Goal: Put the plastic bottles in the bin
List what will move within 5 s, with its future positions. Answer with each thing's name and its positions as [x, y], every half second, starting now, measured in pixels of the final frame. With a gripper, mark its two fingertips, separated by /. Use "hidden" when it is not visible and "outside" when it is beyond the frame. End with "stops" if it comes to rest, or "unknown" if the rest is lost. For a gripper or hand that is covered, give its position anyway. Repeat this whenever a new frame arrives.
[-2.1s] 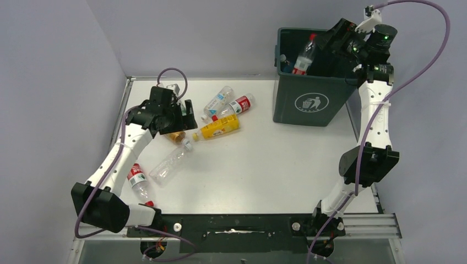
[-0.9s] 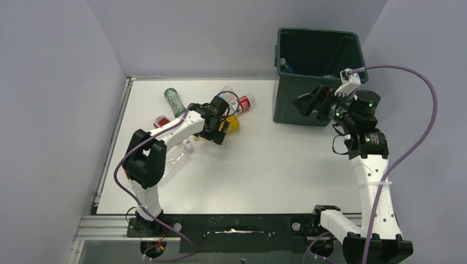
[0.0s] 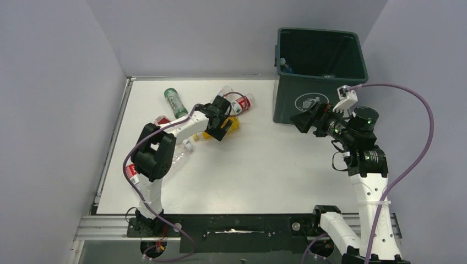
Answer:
yellow juice bottle: [218, 128] [222, 131] [231, 131] [240, 130] [250, 130] [253, 132] [255, 135] [277, 108] [304, 71] [321, 57] [331, 64]
robot's left gripper: [201, 127]/[215, 136] [206, 132]/[218, 139] [214, 137]/[222, 142] [222, 135]/[230, 139] [236, 143]/[244, 147] [243, 148]/[250, 152] [244, 150]/[252, 154] [233, 138]/[249, 146] [205, 129]/[223, 133] [180, 133]/[201, 133] [167, 139]/[188, 137]
robot's right gripper: [292, 117]/[308, 118] [292, 137]/[308, 137] [289, 141]/[305, 143] [286, 134]/[299, 138] [270, 129]/[282, 132] [260, 120]/[274, 124] [260, 116]/[270, 118] [273, 97]/[283, 99] [314, 48]/[325, 53] [350, 29]/[358, 36] [346, 33]/[356, 44]

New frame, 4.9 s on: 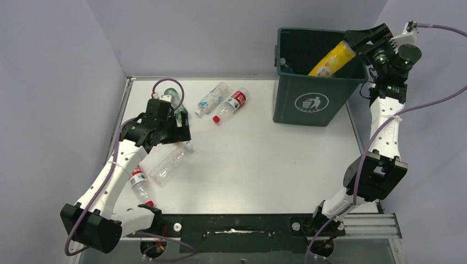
yellow juice bottle: [331, 62] [328, 79] stops
clear unlabelled bottle: [171, 163] [171, 163] [171, 163] [171, 164] [176, 169] [190, 175] [203, 167] [218, 155] [232, 145] [236, 138] [239, 133]
robot's left gripper: [168, 139]/[189, 136] [169, 148]/[189, 147] [168, 143]/[188, 142] [169, 150]/[190, 149] [177, 158]/[197, 157] [191, 162]/[204, 162] [205, 153]/[217, 153] [221, 136]/[233, 135] [237, 126]/[246, 123] [241, 125]/[246, 120] [231, 124]/[240, 116]
robot's right gripper: [347, 32]/[357, 43] [334, 43]/[346, 53] [299, 87]/[312, 91] [297, 98]/[311, 102] [296, 103]/[309, 107] [295, 106]/[309, 110] [288, 119]/[301, 123] [259, 137]/[273, 139] [237, 148]/[252, 146] [228, 151]/[242, 147] [231, 147]/[240, 144]

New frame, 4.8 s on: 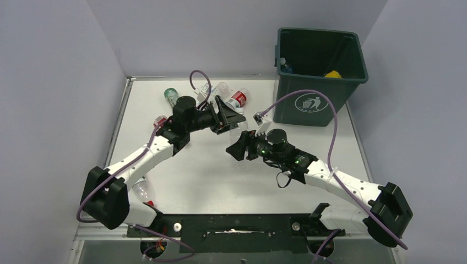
clear unlabelled bottle: [239, 135] [241, 130] [281, 69] [312, 44] [314, 61] [306, 75] [301, 74] stops
clear bottle with red label and cap: [140, 183] [140, 183] [140, 183] [140, 183] [140, 183] [140, 183] [140, 183] [142, 180] [149, 171] [160, 156] [186, 143]
robot's left gripper: [238, 124]/[244, 118] [209, 114]/[221, 107] [186, 125]/[203, 117] [171, 133]/[189, 124] [158, 143]/[177, 132] [132, 168]/[148, 151] [131, 183]/[145, 167] [132, 186]/[146, 172] [141, 179]/[148, 172] [153, 158]/[161, 150] [185, 137]/[193, 130]
robot's right gripper: [228, 148]/[238, 145] [233, 139]/[243, 136] [268, 78]/[280, 77] [308, 41]/[318, 45] [310, 41]/[327, 47] [314, 56]/[332, 60] [310, 73]/[328, 76] [308, 87]/[326, 90] [307, 90]/[325, 93] [297, 96]/[314, 98] [268, 108]/[283, 108]

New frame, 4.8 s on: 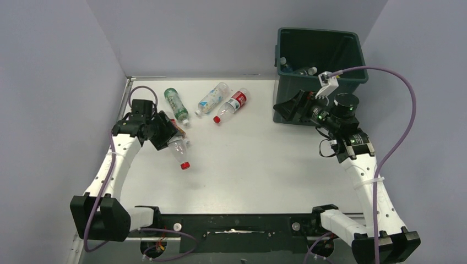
clear bottle with red label and cap: [177, 144] [205, 141] [232, 140] [238, 143] [242, 144] [246, 145] [261, 119] [277, 92] [303, 65] [332, 44] [329, 51]
robot's left gripper: [173, 143]/[181, 135] [211, 136]/[219, 132] [232, 140]/[240, 139] [246, 148]/[253, 148] [246, 145]/[254, 145] [244, 143]/[255, 144] [235, 139]/[249, 142] [206, 128]/[221, 127] [191, 139]/[207, 134] [184, 141]/[203, 135] [165, 145]/[185, 136]
robot's right gripper: [275, 106]/[290, 105] [254, 113]/[269, 112] [246, 114]/[261, 112] [243, 114]/[257, 112] [242, 120]/[255, 119] [244, 120]/[252, 119] [248, 113]/[258, 112] [277, 76]/[289, 76] [317, 36]/[330, 39] [354, 18]/[362, 25] [346, 28]/[355, 36]

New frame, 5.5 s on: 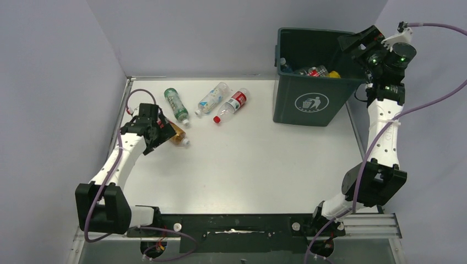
amber tea bottle with red label: [171, 131] [171, 131] [171, 131] [170, 133] [170, 134] [173, 134] [189, 130] [207, 128] [214, 125] stops
robot's left gripper: [153, 149]/[171, 137] [153, 145]/[168, 131] [157, 138]/[171, 124] [158, 137]/[171, 124] [161, 136]/[170, 127] [163, 134]/[172, 125] [182, 129]/[193, 122] [204, 124]/[215, 120] [209, 121]/[220, 116] [210, 120]/[221, 116] [197, 110]/[214, 105]
robot's right gripper: [340, 38]/[353, 49] [312, 65]/[329, 71] [280, 99]/[298, 102] [260, 114]/[278, 115] [250, 121]/[268, 121] [237, 130]/[254, 129] [224, 136]/[237, 135] [222, 139]/[229, 138] [218, 145]/[224, 144] stops

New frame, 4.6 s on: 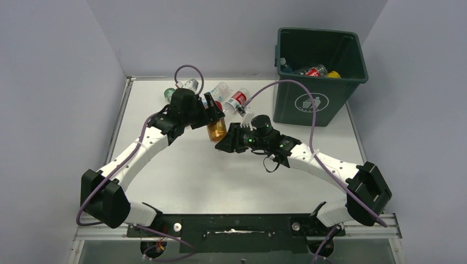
amber tea bottle with red label: [216, 125] [218, 125] [241, 95] [294, 51] [328, 48] [333, 65] stops
green-label bottle: [177, 106] [177, 106] [177, 106] [177, 106] [177, 106] [177, 106] [177, 106] [177, 106] [177, 106] [176, 107] [175, 115]
robot's left gripper: [209, 120]/[223, 115] [186, 106]/[202, 99] [165, 111]/[181, 102] [169, 121]/[184, 111] [168, 122]/[183, 112] [166, 124]/[182, 114] [165, 124]/[180, 114] [167, 107]/[183, 100] [166, 108]/[182, 102] [168, 112]/[182, 106] [171, 120]/[180, 117]
robot's right gripper: [217, 147]/[221, 146] [221, 148]/[226, 148] [241, 118]/[246, 117] [289, 75]/[294, 76] [326, 64]/[332, 67] [338, 62]/[350, 68] [327, 81]/[340, 84] [300, 107]/[312, 108] [292, 120]/[303, 121] [285, 141]/[296, 141] [283, 147]/[294, 147]

